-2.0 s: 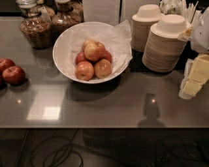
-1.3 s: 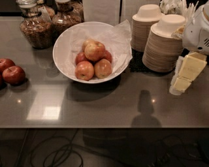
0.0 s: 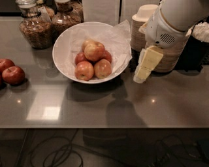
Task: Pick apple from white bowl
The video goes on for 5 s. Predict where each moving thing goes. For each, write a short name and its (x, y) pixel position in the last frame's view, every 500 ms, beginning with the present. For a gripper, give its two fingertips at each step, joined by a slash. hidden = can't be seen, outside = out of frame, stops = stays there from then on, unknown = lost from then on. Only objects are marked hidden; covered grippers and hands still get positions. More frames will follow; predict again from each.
red-yellow apple: (95, 51) (95, 51) (95, 51) (95, 51) (95, 51) (95, 51) (95, 51) (95, 51) (94, 52) (94, 51) (91, 48)
robot gripper with yellow fingers: (138, 81)/(139, 31) (122, 79)/(127, 32) (110, 79)/(114, 35) (100, 76)/(104, 35) (94, 68)/(98, 30) (92, 66)/(96, 31) (91, 66)/(96, 32) (88, 60)/(90, 40) (88, 57)/(88, 43) (87, 56)/(88, 42) (86, 52)/(86, 38)

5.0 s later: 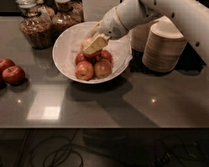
red-yellow apple: (91, 48) (75, 52) (69, 57) stops
robot gripper with yellow fingers: (86, 52)/(86, 38) (77, 28)/(75, 21) (73, 20)/(72, 15) (73, 20)/(72, 15) (76, 34)/(74, 20) (79, 54)/(78, 29) (80, 64)/(75, 32) (78, 66)/(73, 35) (74, 66)/(71, 40) (71, 62)/(69, 47) (71, 62)/(69, 47)

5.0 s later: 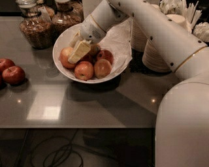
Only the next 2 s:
red-yellow apple: (69, 58) (69, 58) (72, 53) (77, 46) (79, 41)
robot gripper with yellow fingers: (71, 62)/(69, 47) (71, 62)/(69, 47) (74, 57)/(72, 42) (78, 50)/(76, 35) (82, 45)/(79, 29)

